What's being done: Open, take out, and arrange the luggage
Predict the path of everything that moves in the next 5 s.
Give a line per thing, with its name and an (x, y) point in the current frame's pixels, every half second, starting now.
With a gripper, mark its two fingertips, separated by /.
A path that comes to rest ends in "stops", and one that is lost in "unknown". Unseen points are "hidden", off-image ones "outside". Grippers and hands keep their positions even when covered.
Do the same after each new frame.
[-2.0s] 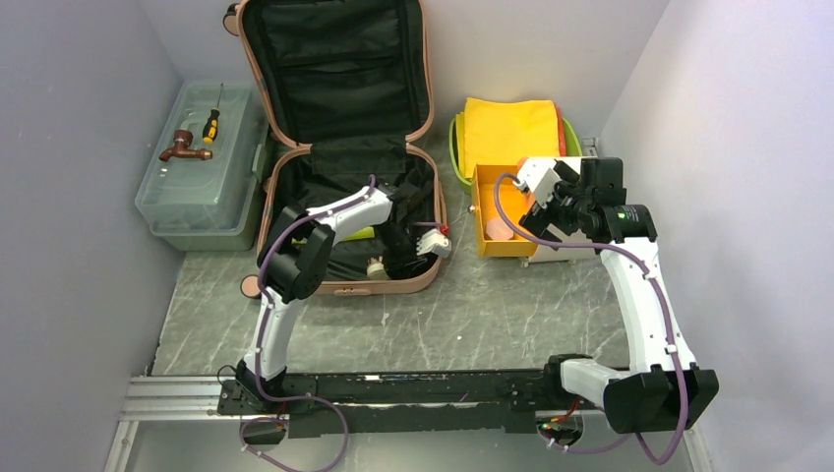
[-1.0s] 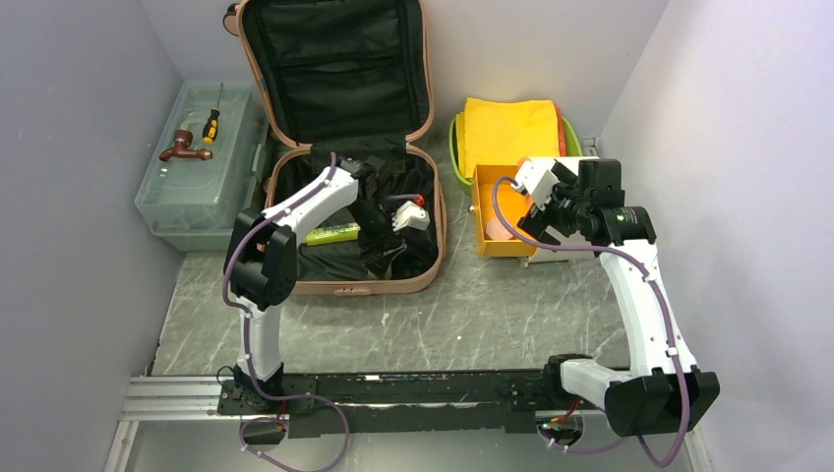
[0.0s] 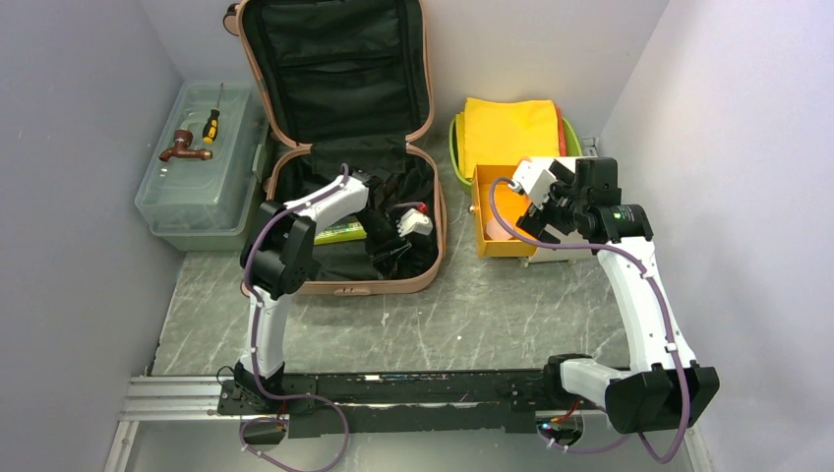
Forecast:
small round cosmetic jar: hidden (391, 211) (420, 166) (478, 159) (512, 162) (520, 203) (520, 207) hidden hidden (504, 202) (504, 202)
orange drawer: (506, 211) (506, 211) (506, 211) (519, 216) (521, 218) (521, 218) (517, 221) (506, 225) (511, 221) (519, 215) (521, 214)
pink round compact: (499, 229) (499, 229) (499, 229) (514, 235) (519, 236) (519, 236) (511, 239) (497, 245) (501, 241) (510, 235) (512, 233)
left gripper: (379, 272)/(394, 269) (384, 216)/(396, 208) (413, 173)/(424, 160) (469, 172)/(478, 154) (502, 178)/(510, 155) (509, 215)/(519, 196) (509, 220)/(521, 202) (500, 227)/(516, 210) (501, 220)/(522, 203) (504, 202)/(523, 183) (477, 168)/(494, 147)
right gripper: (521, 224)/(546, 241) (521, 224)/(546, 241) (519, 211)/(546, 235) (543, 191)/(562, 223) (553, 182)/(574, 213) (554, 186)/(575, 217) (554, 190)/(576, 222) (552, 189)/(574, 222) (563, 183)/(579, 213) (578, 181)/(592, 212) (589, 180)/(599, 211)

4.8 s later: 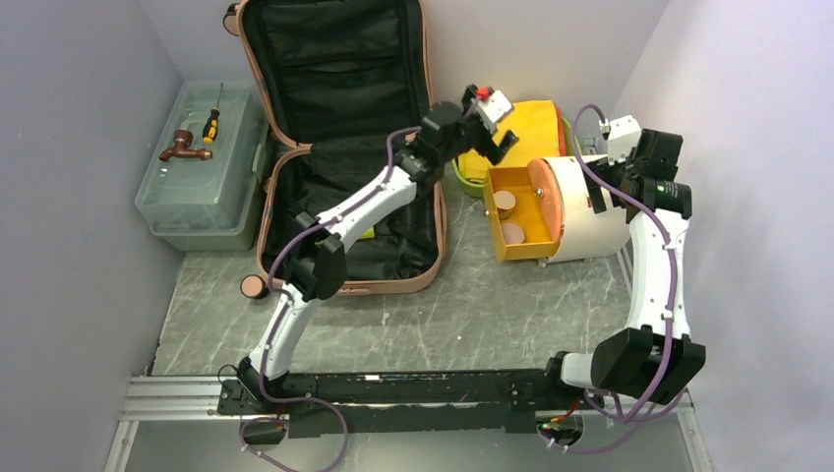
orange drawer: (521, 214) (521, 214) (527, 212) (532, 211) (535, 212) (538, 212) (540, 213) (543, 213) (545, 214) stops
left gripper: (496, 160)/(515, 137) (433, 184)/(446, 171) (468, 206)/(479, 196) (494, 222)/(503, 214) (497, 224)/(507, 216) (501, 226)/(510, 218) (504, 228)/(514, 220) (508, 230)/(518, 222) (511, 232)/(522, 223) (515, 234)/(525, 225) (518, 236)/(529, 227)
right gripper: (589, 180)/(599, 211) (589, 180)/(599, 211) (594, 201)/(609, 212) (597, 216)/(616, 212) (595, 216)/(613, 212) (592, 215)/(611, 211) (589, 215)/(608, 211) (587, 214)/(606, 210) (584, 214)/(604, 210) stops

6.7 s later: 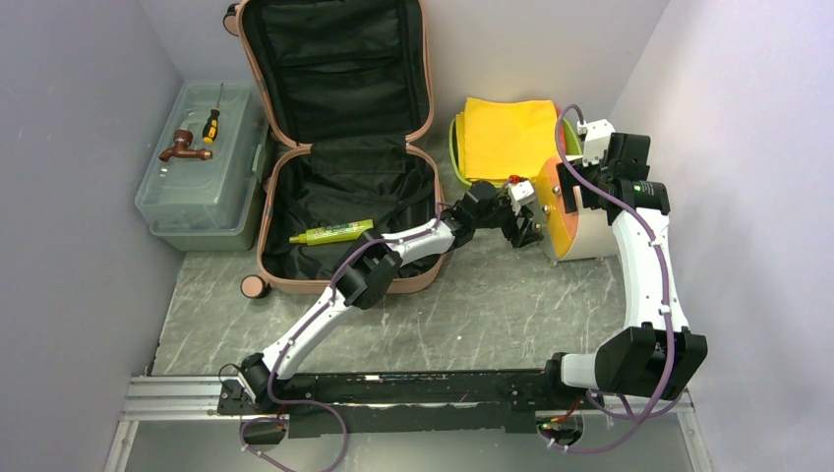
left gripper: (530, 243)/(542, 233) (531, 243)/(543, 233) (532, 243)/(545, 233) (533, 243)/(546, 233) (534, 243)/(547, 233) (534, 243)/(548, 233) (535, 243)/(549, 233) (536, 240)/(551, 231) (525, 249)/(540, 242) (507, 258)/(523, 254) (486, 249)/(503, 245)
right gripper: (569, 211)/(590, 207) (577, 205)/(598, 201) (584, 198)/(605, 195) (591, 192)/(613, 190) (599, 185)/(620, 184) (606, 179)/(628, 178) (614, 172)/(636, 172) (625, 175)/(646, 175) (610, 178)/(635, 181) (605, 178)/(632, 183) (627, 181)/(646, 183)

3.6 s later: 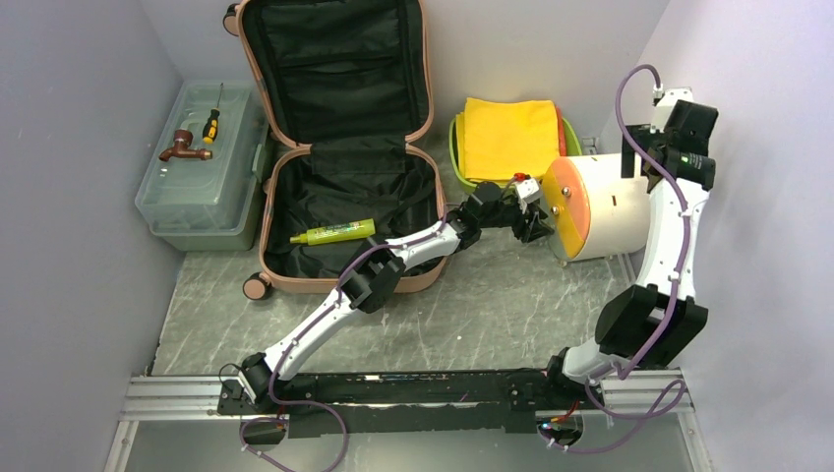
round white drawer cabinet: (596, 207) (599, 207) (601, 207) (601, 207) (601, 207) (599, 208) (593, 208) (588, 209) (582, 210) (577, 210) (571, 211)
orange drawer: (563, 215) (563, 215) (563, 215) (563, 215) (563, 215) (561, 215) (555, 216) (549, 217) (543, 217) (537, 218) (531, 219)
grey-green drawer: (554, 235) (554, 235) (554, 235) (554, 235) (554, 235) (552, 235) (547, 235) (542, 235) (536, 235) (531, 235) (526, 235)
left gripper: (536, 240)/(551, 231) (522, 251)/(538, 244) (505, 258)/(522, 254) (481, 243)/(497, 239) (452, 210)/(467, 204) (450, 205)/(465, 198) (454, 209)/(469, 202) (459, 213)/(472, 206) (463, 217)/(476, 210) (467, 221)/(479, 214) (472, 225)/(483, 218)
right gripper: (627, 176)/(648, 176) (607, 177)/(633, 181) (608, 179)/(633, 183) (632, 180)/(649, 182) (655, 176)/(664, 177) (651, 179)/(660, 180) (645, 180)/(655, 181) (640, 181)/(649, 181) (634, 182)/(644, 182) (628, 183)/(639, 183) (623, 184)/(633, 183)

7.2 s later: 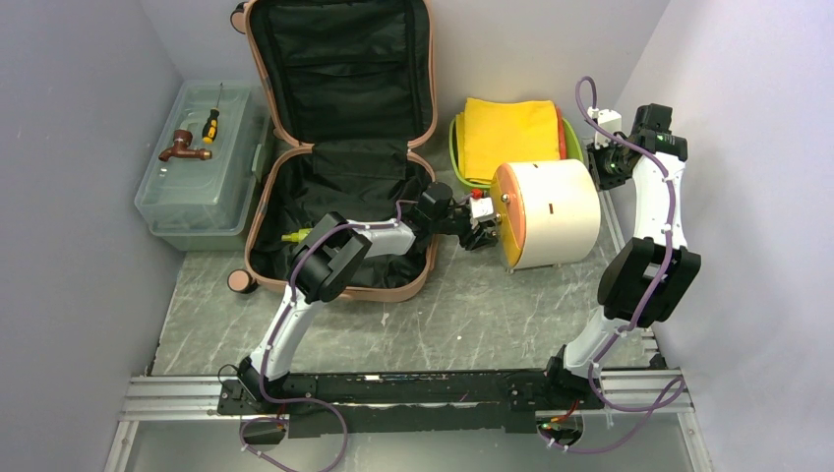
grey-green drawer: (503, 236) (503, 236) (503, 236) (500, 236) (492, 236) (486, 236) stops
left gripper: (491, 243)/(498, 235) (491, 243)/(496, 235) (490, 242)/(495, 235) (483, 243)/(488, 236) (468, 245)/(474, 238) (455, 248)/(461, 241) (433, 250)/(441, 242) (410, 251)/(421, 242) (388, 253)/(401, 243) (365, 254)/(382, 243) (343, 256)/(362, 243)
right gripper: (598, 188)/(610, 186) (598, 188)/(610, 186) (598, 184)/(609, 183) (569, 171)/(583, 173) (511, 160)/(529, 167) (505, 187)/(520, 191) (506, 192)/(523, 196) (507, 196)/(525, 200) (508, 200)/(527, 204) (509, 205)/(529, 209) (510, 209)/(531, 213)

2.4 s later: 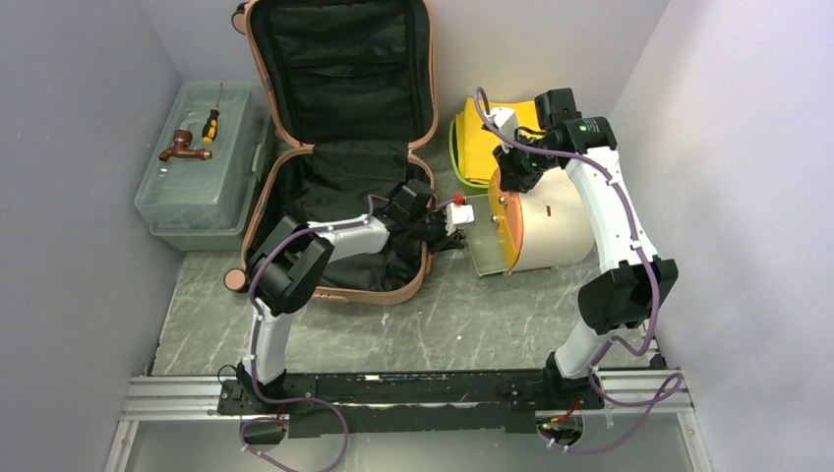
left gripper: (460, 248)/(465, 241) (438, 249)/(445, 242) (415, 251)/(426, 242) (393, 252)/(406, 243) (370, 254)/(386, 243) (348, 255)/(366, 243) (326, 257)/(347, 244) (326, 254)/(346, 240) (326, 251)/(346, 237) (327, 248)/(346, 233) (327, 245)/(345, 230)
right gripper: (504, 186)/(520, 190) (505, 191)/(522, 195) (506, 195)/(524, 199) (508, 200)/(526, 203) (509, 204)/(529, 208) (510, 208)/(531, 212) (511, 213)/(533, 216) (512, 214)/(534, 218) stops

